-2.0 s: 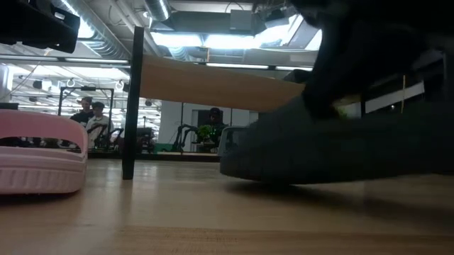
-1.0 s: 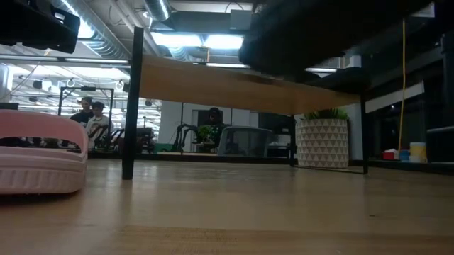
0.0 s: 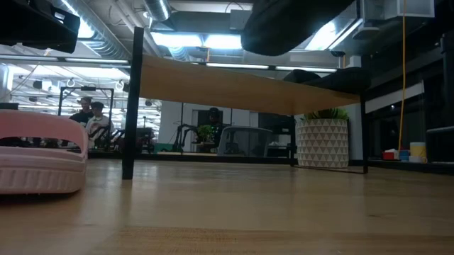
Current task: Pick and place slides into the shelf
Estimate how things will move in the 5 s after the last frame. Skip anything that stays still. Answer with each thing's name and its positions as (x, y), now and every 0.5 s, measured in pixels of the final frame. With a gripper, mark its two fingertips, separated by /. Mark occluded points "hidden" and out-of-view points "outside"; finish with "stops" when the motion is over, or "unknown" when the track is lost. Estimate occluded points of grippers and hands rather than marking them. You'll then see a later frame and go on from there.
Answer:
black slide sandal: (298, 18) (290, 27) (281, 38) (278, 46) (279, 54) (279, 57) (279, 56) (278, 56) (282, 58) (286, 62) (290, 68)
robot's right gripper: (274, 1)/(273, 1) (260, 10)/(259, 10) (253, 38)/(252, 38) (251, 48)/(250, 48) (254, 57)/(254, 57) (255, 59)/(255, 58) (255, 58)/(254, 57) (253, 58)/(252, 57) (259, 61)/(258, 60) (261, 62)/(260, 62) (264, 64)/(264, 63)

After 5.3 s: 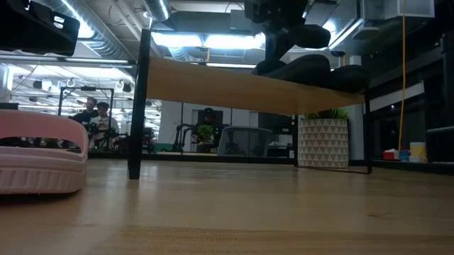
robot's right gripper: (266, 64)/(265, 64) (268, 66)/(265, 63) (269, 66)/(264, 61) (269, 63)/(263, 58) (277, 64)/(271, 59) (274, 54)/(269, 48) (280, 11)/(280, 11) (309, 3)/(309, 3) (284, 79)/(284, 79) (289, 114)/(289, 114) (319, 83)/(319, 83)

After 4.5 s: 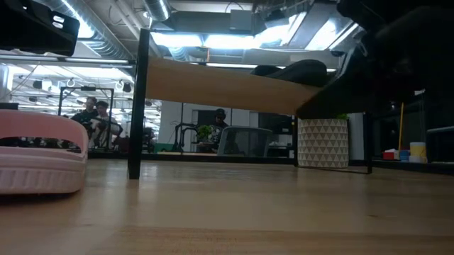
robot's left gripper: (71, 48)/(71, 48) (71, 49)/(71, 49) (71, 48)/(71, 48) (66, 53)/(66, 53) (67, 52)/(67, 52) (72, 39)/(72, 39) (77, 75)/(77, 75) (59, 49)/(59, 49) (54, 58)/(54, 58) (65, 90)/(63, 87) (64, 96)/(57, 84)
robot's right gripper: (289, 114)/(289, 114) (319, 83)/(319, 83) (339, 100)/(339, 100) (340, 83)/(340, 83) (340, 82)/(339, 83) (339, 83)/(339, 83) (337, 82)/(337, 82) (337, 81)/(336, 82) (326, 86)/(326, 86) stops

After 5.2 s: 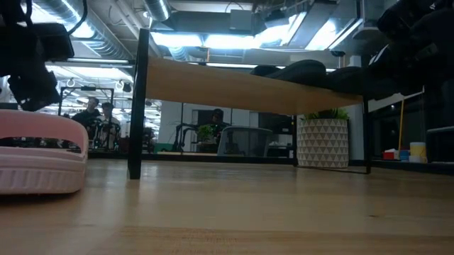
robot's left gripper: (62, 104)/(57, 92) (45, 127)/(42, 114) (38, 138)/(37, 127) (37, 134)/(34, 121) (31, 128)/(28, 114) (25, 143)/(22, 130) (24, 144)/(20, 131) (39, 144)/(36, 132) (46, 141)/(40, 122) (42, 142)/(35, 120) (39, 141)/(32, 119)

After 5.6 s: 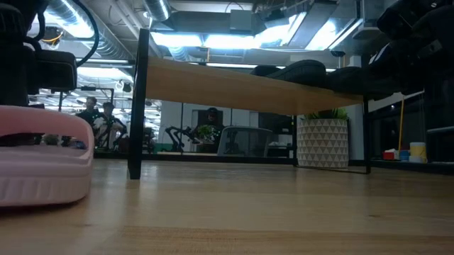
robot's left gripper: (39, 138)/(31, 114) (39, 148)/(33, 127) (40, 131)/(31, 104) (37, 129)/(29, 105) (33, 119)/(32, 115) (23, 102)/(22, 102) outside outside outside outside outside

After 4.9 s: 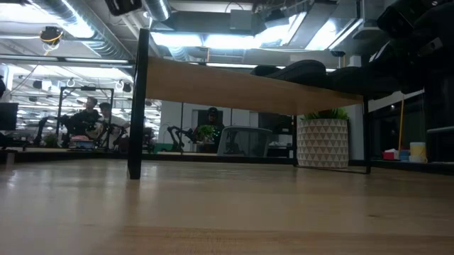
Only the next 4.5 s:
pink slide sandal: hidden hidden (190, 1) (223, 17) (229, 24) (235, 31) (238, 47) (238, 60) (242, 63) (244, 64)
robot's left gripper: outside outside outside (185, 8)/(185, 8) (199, 20)/(199, 20) (202, 19)/(202, 19) (202, 39)/(202, 39) (202, 49)/(202, 49) (206, 54)/(206, 54) (208, 60)/(208, 59)

